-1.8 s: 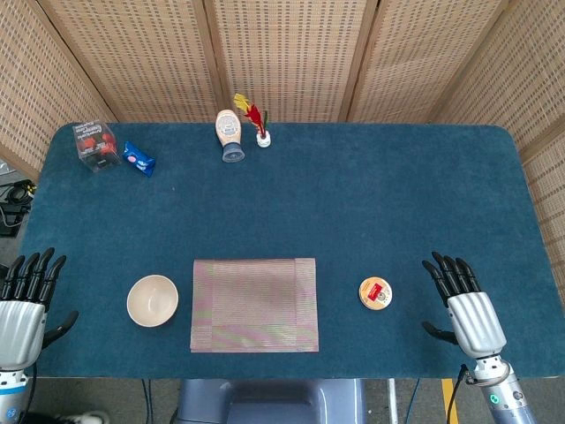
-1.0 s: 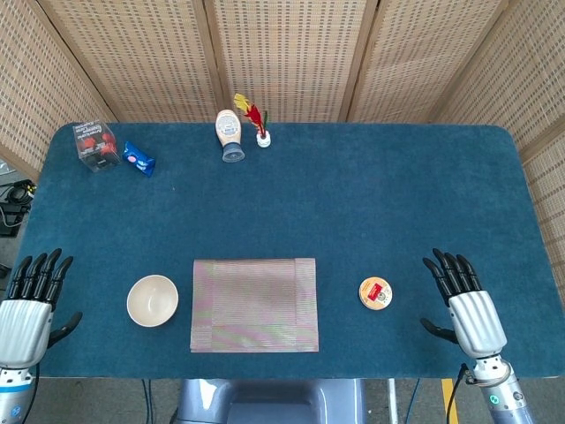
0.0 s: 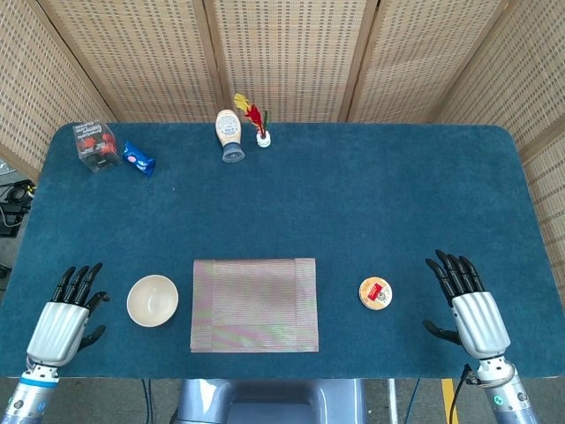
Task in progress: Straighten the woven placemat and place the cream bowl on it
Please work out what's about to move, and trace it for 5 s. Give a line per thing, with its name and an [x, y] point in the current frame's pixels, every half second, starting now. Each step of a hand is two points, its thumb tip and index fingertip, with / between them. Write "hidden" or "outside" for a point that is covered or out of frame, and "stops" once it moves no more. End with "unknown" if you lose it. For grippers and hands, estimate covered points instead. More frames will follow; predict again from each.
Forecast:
cream bowl: [153, 300] [153, 300] [156, 297] [154, 294] [156, 251] [159, 221] [163, 200] [158, 200] stops
left robot hand: [103, 327]/[108, 299] [127, 327]/[133, 304] [139, 318]/[142, 308] [139, 316]/[141, 309] [142, 276]/[144, 268] [146, 245]/[148, 238] [150, 223]/[152, 216] [148, 220]/[150, 213] [147, 228]/[153, 194] [152, 245]/[163, 197] [161, 288]/[175, 243]
right robot hand: [424, 322]/[426, 260] [424, 322]/[426, 261] [424, 321]/[427, 259] [424, 321]/[427, 259] [428, 319]/[432, 256] [432, 315]/[438, 253] [437, 310]/[444, 249] [436, 310]/[443, 249] [435, 311]/[440, 251] stops

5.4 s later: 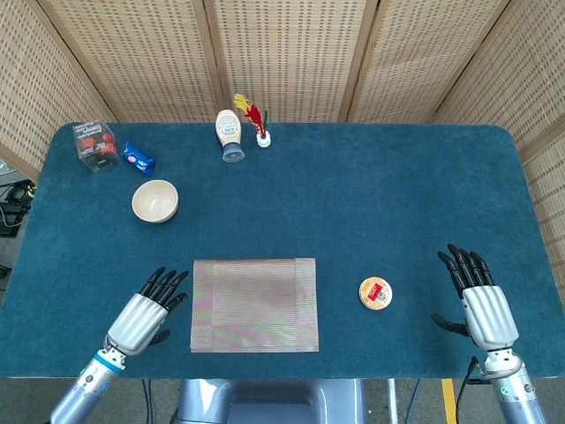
left robot hand: [169, 332]/[185, 295] [177, 344]/[196, 310] [187, 346]/[206, 313] [192, 348]/[212, 317] [194, 350]/[214, 319] [198, 344]/[216, 316] [204, 335]/[216, 317] [206, 330]/[211, 322] [203, 321]/[207, 316] [198, 307]/[202, 302] [198, 249]/[202, 243]

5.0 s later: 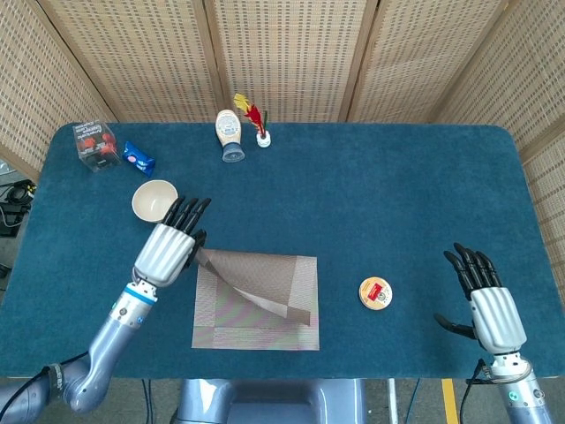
woven placemat: [255, 299] [254, 275] [254, 263] stops
left robot hand: [198, 249]/[202, 243] [188, 210]/[197, 181] [177, 210]/[188, 161] [157, 244]/[164, 186] [113, 297]/[111, 240] [101, 307]/[94, 251] [102, 306]/[95, 250] [99, 305]/[92, 247] [94, 302]/[83, 245] stops
right robot hand: [435, 314]/[445, 253] [439, 309]/[450, 246] [438, 308]/[446, 246] [429, 314]/[434, 252] [413, 326]/[412, 265] [384, 346]/[373, 286] [343, 361]/[325, 305] [330, 358]/[314, 303] [317, 358]/[301, 302] [314, 352]/[300, 299] [309, 341]/[299, 295]

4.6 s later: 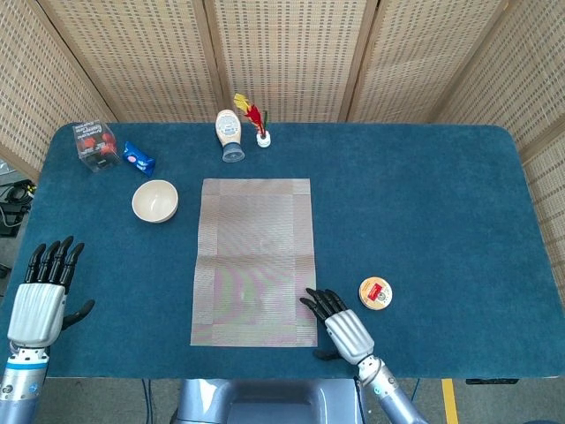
woven placemat: [254, 263] [254, 261] [253, 260] [253, 260] [253, 260] [252, 261] [252, 261] [263, 259] [298, 261] [332, 261] [343, 258]
right robot hand: [313, 352]/[300, 299] [309, 340]/[299, 295] [307, 331]/[300, 300] [310, 329]/[306, 315] [311, 330]/[308, 318] [311, 333]/[308, 324] [311, 334]/[309, 327] [335, 316]/[334, 310] [389, 285]/[389, 279] [428, 263]/[429, 257] [441, 248]/[441, 241]

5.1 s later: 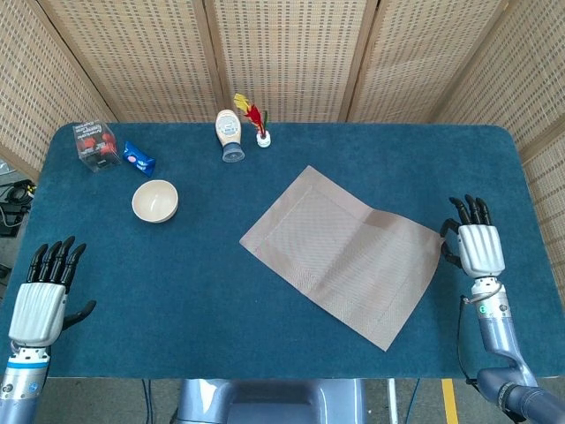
left robot hand: [94, 302]/[85, 245] [99, 298]/[93, 240] [133, 281]/[140, 224] [189, 258]/[210, 207] [224, 246]/[249, 207] [242, 242]/[262, 212] [250, 244]/[269, 215] [254, 243]/[271, 217] [258, 240]/[274, 216] [260, 237]/[275, 217] [261, 235]/[271, 221]
right robot hand: [443, 244]/[442, 236] [451, 259]/[463, 218] [454, 276]/[475, 228] [453, 281]/[473, 231] [449, 281]/[469, 232] [451, 279]/[473, 230] [453, 278]/[474, 230] [454, 278]/[477, 229] [455, 279]/[476, 230] stops

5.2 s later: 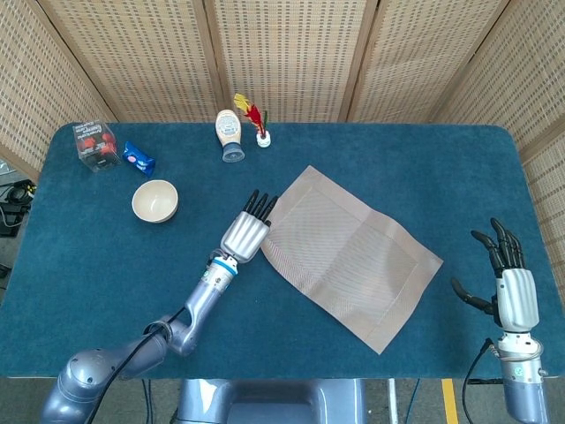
woven placemat: [343, 258] [343, 260] [322, 271] [299, 283] [293, 290] [290, 294] stops
left robot hand: [262, 233]/[269, 223] [260, 235]/[266, 227] [240, 275]/[245, 268] [219, 312]/[225, 304] [215, 329]/[221, 322] [208, 338]/[221, 324] [180, 328]/[202, 299] [144, 295]/[165, 257] [124, 241]/[129, 206] [143, 234]/[147, 206] [148, 231]/[152, 205]
right robot hand: [452, 280]/[471, 232] [448, 282]/[468, 234] [442, 287]/[460, 240] [436, 294]/[450, 246] [430, 300]/[442, 252] [426, 303]/[439, 254] [422, 307]/[433, 259] [417, 311]/[426, 264] [419, 308]/[428, 260] [425, 304]/[437, 256] [427, 302]/[440, 254]

